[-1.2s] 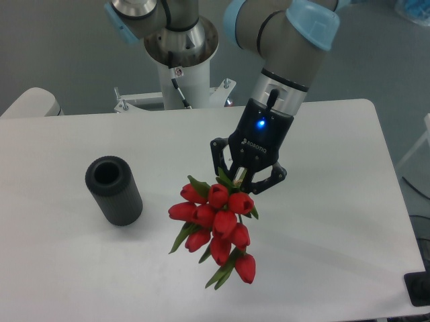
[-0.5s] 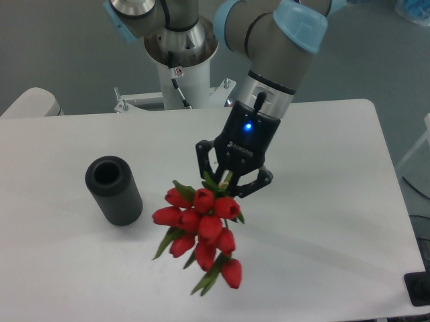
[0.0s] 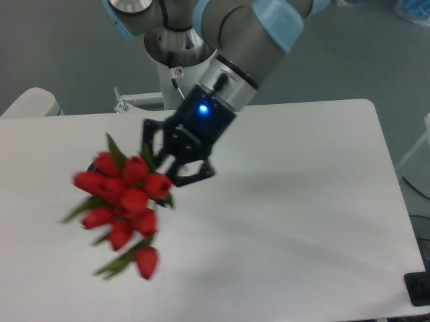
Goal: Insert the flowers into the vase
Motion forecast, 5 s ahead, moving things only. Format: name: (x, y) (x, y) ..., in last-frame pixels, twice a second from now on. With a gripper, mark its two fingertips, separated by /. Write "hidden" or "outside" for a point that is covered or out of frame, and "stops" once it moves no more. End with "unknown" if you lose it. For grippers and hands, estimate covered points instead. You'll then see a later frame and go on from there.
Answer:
red tulip bouquet: (121, 203) (51, 177) (39, 157) (53, 147) (56, 147) (54, 149) (57, 149) (75, 153) (83, 155) (82, 157) (81, 160)
gripper: (147, 197)/(140, 191) (67, 181)/(62, 175) (50, 164)/(47, 157) (71, 161)/(68, 154) (70, 161)/(66, 155) (70, 164)/(67, 157) (72, 165)/(70, 159) (91, 169)/(88, 163) (95, 167)/(92, 162) (93, 170)/(89, 163) (96, 175)/(89, 163)

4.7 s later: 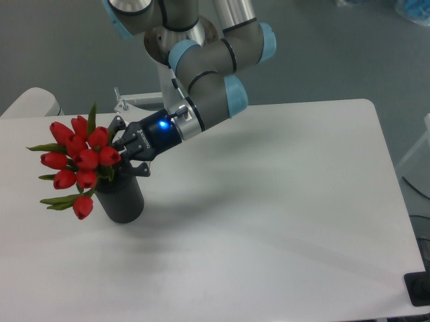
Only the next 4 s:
red tulip bouquet: (83, 160) (79, 160) (86, 164) (96, 164) (102, 163) (100, 161) stops
gripper: (93, 172)/(89, 164) (99, 179)/(89, 159) (104, 180)/(91, 157) (122, 188)/(102, 155) (133, 192)/(111, 158) (146, 188)/(123, 157) (153, 184)/(129, 154) (186, 188)/(159, 162) (289, 179)/(251, 162)

